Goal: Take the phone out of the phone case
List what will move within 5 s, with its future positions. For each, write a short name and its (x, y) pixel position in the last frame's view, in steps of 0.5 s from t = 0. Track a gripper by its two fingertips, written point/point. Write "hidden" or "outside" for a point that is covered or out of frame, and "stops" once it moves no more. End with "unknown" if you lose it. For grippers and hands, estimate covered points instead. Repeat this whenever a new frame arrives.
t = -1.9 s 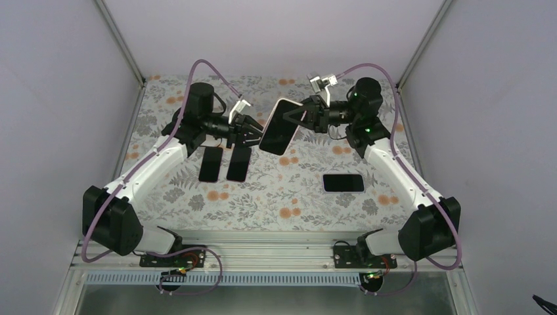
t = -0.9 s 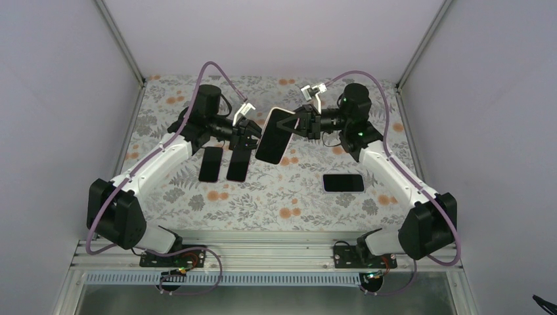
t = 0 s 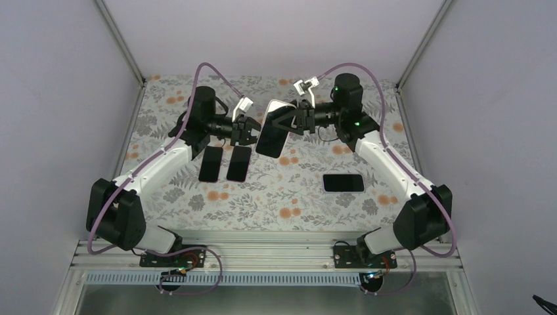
black smartphone: (275, 129) (265, 114) (259, 109) (255, 109) (255, 111) (256, 111) (256, 111) (254, 110) (273, 87) (289, 88) (294, 92)
pale pink phone case: (275, 129) (265, 114) (259, 109) (255, 109) (255, 111) (255, 111) (255, 112) (251, 113) (236, 111) (240, 106) (262, 105)
robot's left gripper: (272, 135)/(271, 136) (263, 122)/(263, 122) (257, 115)/(258, 115) (254, 119)/(255, 118) (254, 120)/(255, 118) (253, 120)/(254, 119) (253, 118)/(254, 116) (250, 120)/(251, 119) (234, 120)/(236, 119) (237, 114)/(239, 113) (258, 113)/(260, 113)
robot's right gripper: (273, 123)/(272, 116) (284, 100)/(293, 90) (260, 123)/(275, 102) (252, 128)/(267, 106) (247, 131)/(262, 110) (250, 127)/(262, 110) (255, 119)/(256, 118) (256, 117)/(257, 116) (280, 91)/(281, 90) (295, 94)/(296, 93) (301, 93)/(302, 93)

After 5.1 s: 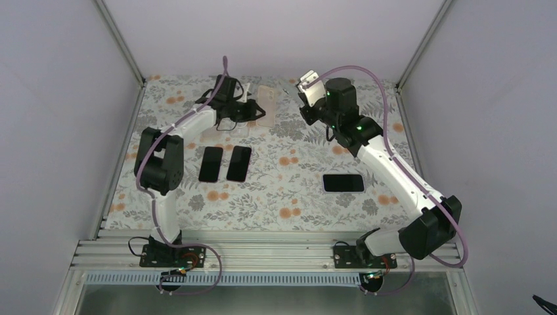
black smartphone: (295, 93) (297, 96) (296, 96) (296, 97) (296, 97) (294, 90) (274, 81) (262, 86) (257, 97) (256, 100) (257, 102)
pale pink phone case: (266, 105) (276, 117) (273, 120) (271, 121) stops
robot's left gripper: (263, 114)/(265, 114) (272, 123)/(274, 122) (270, 129)/(271, 128) (263, 129)/(269, 128) (257, 116)/(271, 115) (238, 76)/(258, 76) (245, 86)/(260, 84) (242, 91)/(252, 85) (245, 96)/(253, 89) (248, 98)/(251, 95) (250, 98)/(251, 97)
robot's right gripper: (301, 93)/(302, 93) (303, 95)/(304, 95) (303, 98)/(304, 97) (303, 98)/(304, 97) (302, 98)/(303, 98) (302, 91)/(303, 90) (276, 90)/(276, 89) (265, 93)/(266, 92) (255, 108)/(255, 107) (256, 115)/(257, 114) (254, 127)/(258, 114)

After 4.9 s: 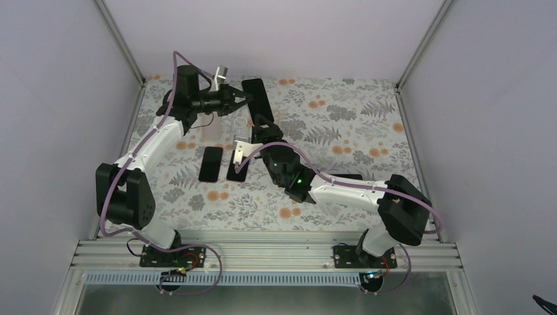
black smartphone: (258, 101) (254, 112) (255, 136) (265, 162) (269, 166) stops
robot's left gripper: (251, 98)/(252, 97) (248, 107)/(249, 106) (247, 135)/(248, 134) (261, 159)/(263, 158) (265, 161)/(266, 160) (259, 162)/(267, 158) (253, 153)/(270, 148) (255, 133)/(272, 135) stops
robot's right gripper: (255, 125)/(258, 115) (250, 146)/(259, 118) (274, 150)/(284, 118) (283, 146)/(296, 116) (284, 147)/(296, 117) (283, 147)/(296, 117) (290, 156)/(302, 127) (314, 170)/(323, 146) (333, 188)/(338, 165) (340, 195)/(342, 171) (342, 195)/(343, 172)

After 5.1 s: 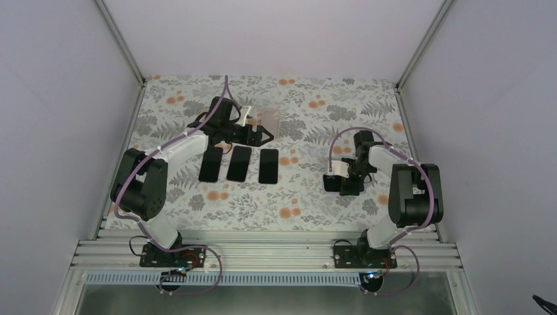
black smartphone in lavender case: (343, 183) (343, 179) (329, 150) (305, 142) (296, 140) (291, 141) (291, 147) (296, 159) (299, 168) stops
robot's left gripper: (257, 136)/(273, 138) (257, 136)/(274, 138) (264, 135)/(277, 136) (272, 136)/(279, 136) (275, 137)/(280, 137) (277, 137)/(278, 137) (275, 142)/(276, 142) (282, 153)/(283, 154) (289, 158)/(289, 160) (290, 162)/(290, 164) (289, 142)/(289, 152)
robot's right gripper: (342, 194)/(343, 173) (341, 189)/(342, 173) (325, 158)/(331, 142) (298, 150)/(306, 134) (289, 147)/(298, 131) (285, 148)/(294, 131) (285, 156)/(297, 131) (295, 164)/(300, 146) (295, 170)/(295, 165) (295, 170)/(295, 166) (293, 162)/(293, 161)

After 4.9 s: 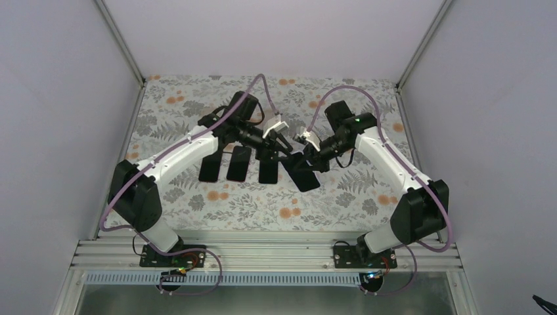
black smartphone in lavender case: (300, 171) (291, 153) (285, 151) (284, 152) (285, 151) (284, 156) stops
robot's left gripper: (292, 150)/(292, 159) (271, 129)/(270, 139) (267, 133)/(267, 142) (269, 134)/(268, 139) (269, 134)/(269, 136) (265, 126)/(266, 128) (263, 129)/(261, 137) (270, 136)/(269, 140) stops
robot's right gripper: (295, 168)/(295, 166) (286, 148)/(286, 146) (280, 147)/(280, 145) (280, 149)/(280, 147) (281, 148)/(281, 146) (279, 156)/(279, 154) stops

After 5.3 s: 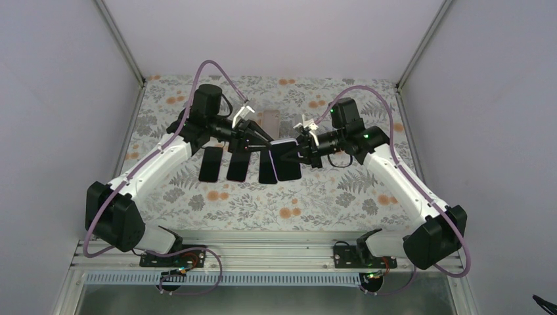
black smartphone in lavender case: (285, 160) (286, 162) (288, 162) (292, 146) (296, 132) (294, 131) (296, 129) (298, 128) (299, 126) stops
robot's left gripper: (273, 142)/(271, 147) (273, 145)/(272, 148) (273, 151)/(271, 153) (275, 145)/(273, 148) (269, 137)/(265, 146) (281, 148)/(279, 156) (281, 149)/(279, 157) (282, 150)/(281, 154) (282, 148)/(282, 151) (282, 145)/(282, 150) (281, 138)/(282, 145)
robot's right gripper: (281, 157)/(281, 155) (283, 159)/(282, 157) (283, 164)/(283, 161) (280, 167)/(279, 165) (293, 125)/(293, 123) (292, 122)/(292, 121) (294, 120)/(294, 120) (296, 121)/(295, 120) (297, 118)/(296, 117) (298, 116)/(297, 116) (302, 112)/(301, 113)

